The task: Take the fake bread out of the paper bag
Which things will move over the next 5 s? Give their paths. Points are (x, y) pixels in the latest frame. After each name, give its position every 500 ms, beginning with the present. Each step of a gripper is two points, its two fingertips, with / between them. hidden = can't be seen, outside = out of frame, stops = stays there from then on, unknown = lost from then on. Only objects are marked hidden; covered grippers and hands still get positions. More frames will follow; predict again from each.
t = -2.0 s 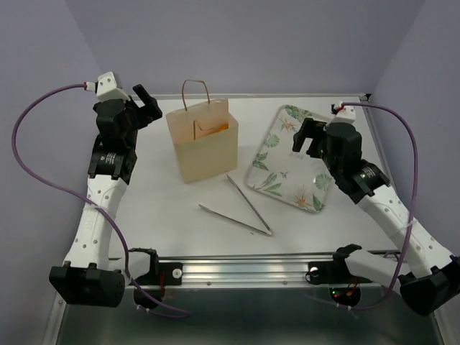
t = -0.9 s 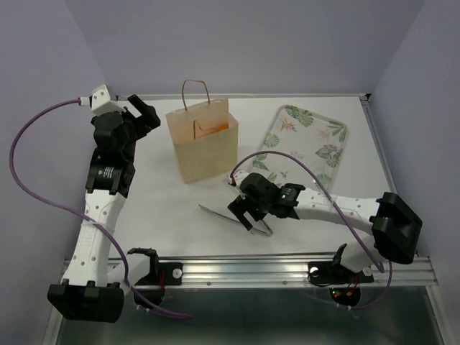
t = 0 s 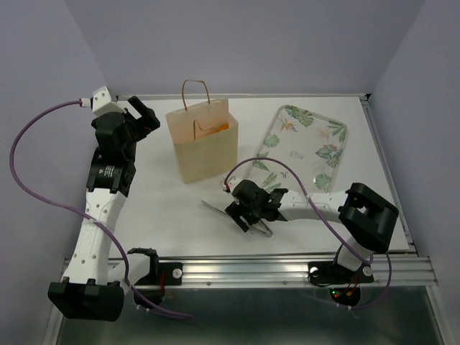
brown paper bag: (203, 142) (203, 142) (203, 142) (203, 142) (203, 141) (203, 140) (200, 116) (211, 139) (218, 140) (218, 145) (217, 148)
metal tongs: (240, 211) (249, 211) (279, 165) (289, 145) (288, 143) (289, 141) (289, 144) (288, 151) (291, 163) (270, 178) (262, 167)
long orange bread loaf: (213, 135) (213, 135) (213, 135) (213, 135) (213, 134) (212, 132) (197, 106) (217, 137) (224, 145) (221, 149) (218, 154)
robot's left gripper: (127, 123)/(151, 110) (127, 123)/(151, 110) (127, 107)/(153, 97) (163, 94)/(186, 101) (171, 94)/(190, 109) (189, 107)/(192, 110) (185, 86)/(185, 86) (222, 130)/(222, 130) (231, 139)/(231, 139) (228, 138)/(228, 138) (225, 143)/(225, 143)
robot's right gripper: (240, 222)/(252, 209) (250, 216)/(255, 212) (278, 161)/(283, 161) (288, 145)/(295, 145) (283, 147)/(290, 148) (286, 145)/(294, 145) (286, 146)/(293, 146) (287, 154)/(294, 154) (288, 167)/(295, 166) (268, 183)/(275, 179) (258, 173)/(266, 166)

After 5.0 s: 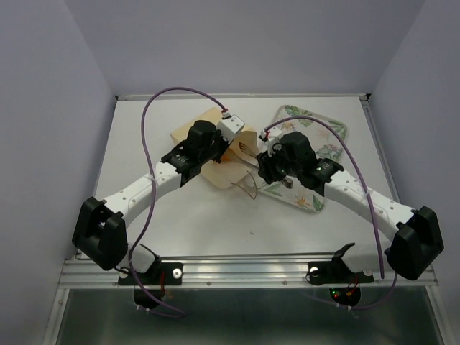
metal tongs: (262, 167) (254, 165) (247, 167) (252, 169) (273, 179) (306, 164) (323, 147) (315, 158) (309, 177) (307, 181) (307, 180)
long orange bread loaf: (218, 154) (218, 156) (219, 158) (220, 156) (237, 162) (272, 134) (317, 117) hidden (309, 144) (308, 149) (302, 152)
robot's right gripper: (258, 173)/(266, 166) (254, 174)/(263, 164) (246, 177)/(253, 167) (249, 176)/(254, 170) (271, 185)/(277, 182) (305, 166)/(314, 165) (324, 151)/(333, 151) (315, 157)/(323, 158) (307, 175)/(314, 176) (303, 185)/(313, 187) (304, 186)/(315, 189)

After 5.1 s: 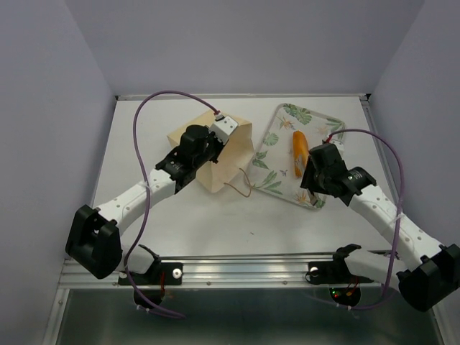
metal tongs: (307, 180) (287, 176) (264, 175) (246, 171) (237, 162) (230, 159) (227, 159) (226, 160) (233, 162) (251, 166) (277, 175)
robot's left gripper: (221, 141)/(221, 141) (221, 145)/(221, 145) (222, 150)/(222, 150) (222, 150)/(222, 150) (223, 149)/(223, 149) (223, 150)/(223, 150) (224, 151)/(224, 151) (223, 151)/(223, 151) (221, 148)/(221, 148) (221, 142)/(221, 142) (223, 141)/(223, 141)
robot's right gripper: (304, 182)/(315, 185) (287, 180)/(296, 179) (257, 186)/(264, 181) (243, 176)/(252, 169) (237, 171)/(246, 164) (231, 168)/(241, 161) (226, 169)/(236, 162) (228, 166)/(234, 162) (234, 165)/(239, 162) (248, 172)/(253, 169) (276, 180)/(282, 179)

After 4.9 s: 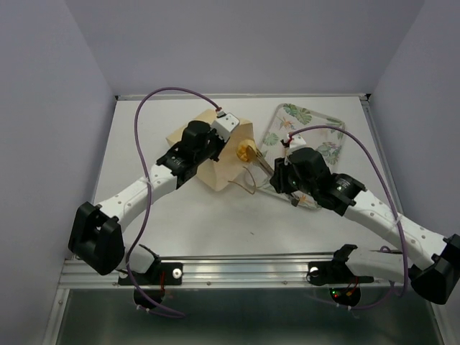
metal tongs: (272, 175) (307, 169) (325, 155) (324, 154) (322, 154) (313, 154) (281, 167) (255, 175) (241, 168) (235, 163) (234, 166)
small golden bread roll: (247, 151) (293, 138) (326, 133) (321, 137) (314, 140) (310, 142) stops
robot's right gripper: (271, 179)/(277, 178) (306, 172)/(313, 172) (324, 160)/(330, 161) (320, 159)/(329, 161) (319, 157)/(331, 160) (310, 155)/(320, 156) (279, 175)/(285, 172) (256, 180)/(264, 174) (246, 174)/(253, 166) (240, 166)/(249, 156) (234, 170)/(245, 164)

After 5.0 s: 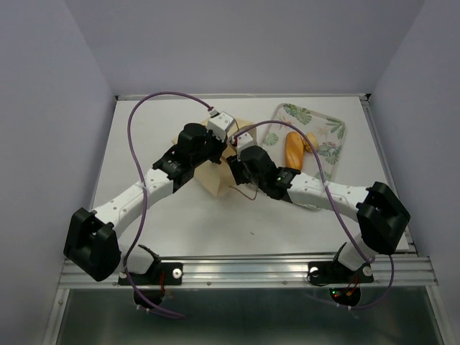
brown paper bag: (216, 154) (218, 152) (221, 154) (224, 150) (225, 154) stops
metal tongs: (234, 166) (241, 170) (238, 162) (229, 161) (235, 163) (231, 163) (230, 161) (227, 155) (223, 157) (223, 158) (234, 163)
robot's left gripper: (227, 144)/(227, 144) (229, 145)/(229, 145) (233, 149)/(233, 149) (236, 152)/(236, 152) (235, 151)/(235, 151) (236, 154)/(236, 154) (236, 155)/(236, 155) (238, 158)/(238, 158) (239, 161)/(239, 161) (240, 161)/(240, 161) (236, 153)/(236, 153)
robot's right gripper: (234, 169)/(245, 163) (237, 174)/(248, 173) (232, 171)/(241, 173) (228, 166)/(236, 170) (234, 169)/(239, 174) (230, 166)/(234, 172) (231, 165)/(235, 172) (230, 157)/(234, 165) (224, 161)/(228, 168) (223, 163)/(226, 168) (236, 164)/(239, 168)

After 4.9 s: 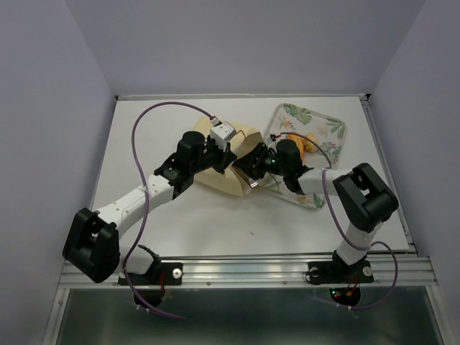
brown paper bag: (226, 155) (228, 152) (229, 150) (233, 146) (231, 145) (221, 142) (214, 139) (219, 149) (219, 154) stops
metal tongs: (231, 163) (250, 164) (260, 163) (267, 164) (275, 164) (283, 157) (303, 168) (296, 175) (289, 175) (288, 174) (293, 169)
pinkish bread slice with orange crust: hidden hidden (241, 146) (241, 147) (248, 143) (253, 133) (281, 145) (277, 161) (270, 165) (270, 162) (263, 161)
robot's left gripper: (236, 156)/(236, 156) (235, 150)/(235, 150) (235, 149)/(235, 149) (238, 143)/(238, 143) (237, 142)/(237, 142) (231, 141)/(231, 141) (224, 137)/(224, 137) (219, 143)/(219, 143) (214, 155)/(214, 155) stops
robot's right gripper: (233, 165)/(235, 169) (246, 168)/(250, 171) (257, 167)/(261, 170) (265, 170)/(269, 172) (271, 169)/(276, 171) (280, 163)/(285, 164) (301, 172)/(308, 174) (295, 179)/(303, 180) (287, 179)/(294, 180) (285, 177)/(297, 180) (290, 173)/(301, 175)

